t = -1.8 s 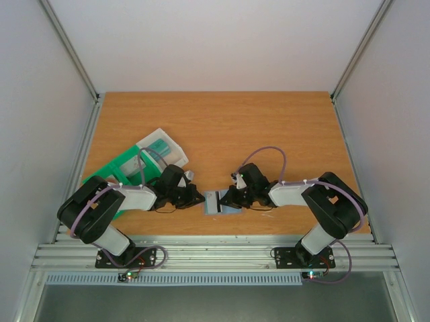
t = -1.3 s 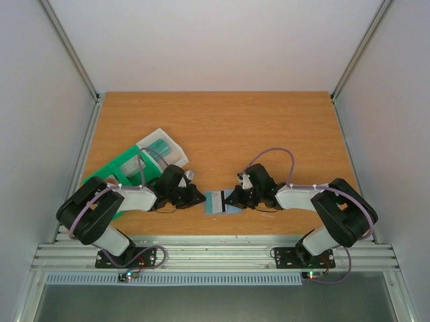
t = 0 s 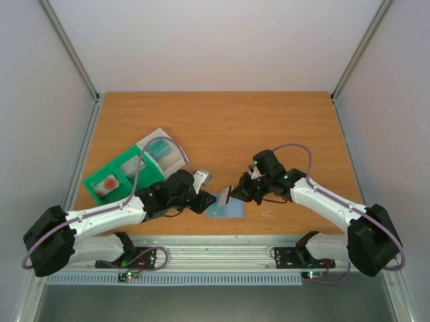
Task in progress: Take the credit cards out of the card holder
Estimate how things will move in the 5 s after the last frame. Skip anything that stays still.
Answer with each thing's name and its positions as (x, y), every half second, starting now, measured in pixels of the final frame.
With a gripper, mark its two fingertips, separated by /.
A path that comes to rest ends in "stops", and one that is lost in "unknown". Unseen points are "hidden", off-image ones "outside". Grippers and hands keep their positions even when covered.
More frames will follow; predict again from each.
white card with black stripe: (225, 196) (227, 193) (228, 192) (226, 191) (225, 190) (220, 184) (199, 171) (162, 165) (138, 165) (134, 165) (134, 165)
robot's left gripper: (212, 197)/(215, 199) (216, 196)/(222, 202) (218, 197)/(224, 205) (220, 197)/(224, 202) (217, 197)/(218, 197) (214, 193)/(214, 193) (192, 181)/(192, 181) (157, 178)/(157, 178) (138, 176)/(138, 176) (131, 173)/(131, 173) (131, 170)/(131, 170)
robot's right gripper: (231, 195)/(231, 195) (235, 189)/(235, 189) (235, 190)/(235, 190) (234, 190)/(234, 190) (230, 186)/(230, 186) (223, 178)/(232, 189) (228, 176)/(243, 187) (233, 177)/(248, 186) (236, 178)/(253, 186) (238, 179)/(256, 187) (238, 177)/(257, 186)

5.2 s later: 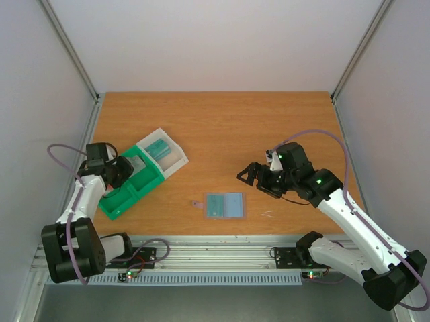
robot's left gripper: (131, 169)/(131, 169) (132, 168)/(132, 168) (127, 168)/(129, 166) (121, 168)/(127, 162) (123, 168)/(132, 159) (150, 172)/(158, 166) (169, 183)/(177, 178) (183, 189)/(190, 185) (191, 194)/(198, 189) stops
robot's right gripper: (238, 177)/(257, 185) (239, 177)/(258, 185) (239, 177)/(259, 185) (240, 177)/(259, 185) (239, 179)/(257, 186) (235, 188)/(244, 192) (223, 200)/(231, 201) (223, 204)/(229, 206) (219, 202)/(225, 203) (219, 203)/(222, 203) (222, 204)/(222, 204)

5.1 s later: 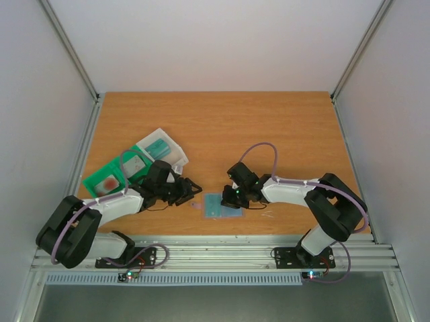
robot's left gripper: (194, 196)/(202, 190) (198, 200)/(206, 194) (202, 197)/(208, 193) (203, 197)/(208, 193) (203, 197)/(208, 194) (204, 199)/(210, 195) (200, 198)/(207, 195) (203, 197)/(209, 194) (200, 199)/(206, 196) (202, 198)/(207, 196) (204, 198)/(209, 195)

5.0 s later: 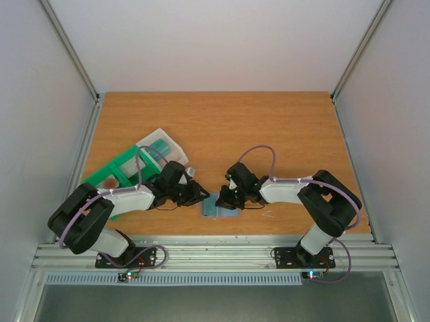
teal VIP card: (212, 205) (217, 205) (222, 205) (224, 205) stops
robot's left gripper: (205, 198)/(209, 195) (210, 199)/(215, 197) (214, 199)/(219, 197) (223, 200)/(229, 197) (226, 196)/(232, 193) (220, 197)/(226, 195) (217, 202)/(223, 200) (222, 201)/(223, 201) (222, 201)/(222, 201) (214, 192)/(214, 192) (214, 202)/(219, 201)
robot's right gripper: (216, 205)/(216, 205) (217, 204)/(219, 205) (229, 201)/(234, 202) (238, 199)/(243, 200) (240, 198)/(245, 199) (236, 199)/(240, 200) (235, 204)/(237, 205) stops

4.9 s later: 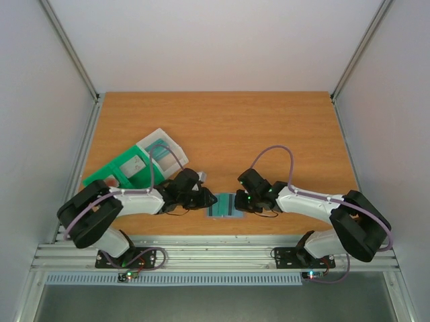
teal VIP card: (226, 205) (226, 204) (223, 200) (207, 186) (212, 190) (216, 192) (218, 193) (218, 194) (217, 196) (219, 191) (225, 183)
robot's left gripper: (212, 201)/(217, 200) (218, 202)/(222, 201) (221, 196)/(221, 196) (201, 184)/(201, 184) (204, 190)/(204, 190) (214, 193)/(214, 193) (216, 194)/(216, 194) (216, 195)/(216, 195) (214, 197)/(215, 197) (198, 181)/(212, 189) (197, 182)/(209, 184)
robot's right gripper: (236, 205)/(237, 205) (235, 204)/(237, 205) (235, 204)/(237, 205) (233, 199)/(236, 200) (223, 182)/(229, 185) (223, 184)/(230, 189) (224, 186)/(231, 191) (221, 184)/(227, 188) (221, 190)/(221, 190) (224, 186)/(224, 186) (234, 181)/(234, 181)

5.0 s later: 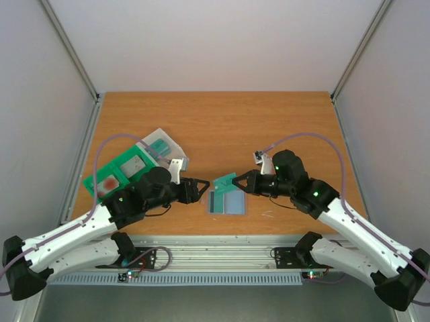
teal VIP card: (225, 183) (231, 175) (230, 174) (218, 168) (194, 158) (167, 151) (159, 149) stops
robot's left gripper: (196, 182)/(209, 184) (215, 183)/(220, 182) (219, 179)/(219, 179) (209, 177)/(210, 177) (190, 163)/(190, 163) (163, 157)/(163, 157) (154, 149)/(154, 149) (153, 150)/(153, 150) (151, 147)/(151, 147) stops
robot's right gripper: (233, 181)/(233, 181) (241, 174)/(241, 174) (241, 172)/(242, 172) (239, 175)/(251, 179) (239, 181)/(257, 186) (234, 183)/(253, 187) (235, 183)/(254, 187) (234, 183)/(254, 187) (234, 183)/(254, 188) (234, 185)/(255, 189) (236, 186)/(257, 190)

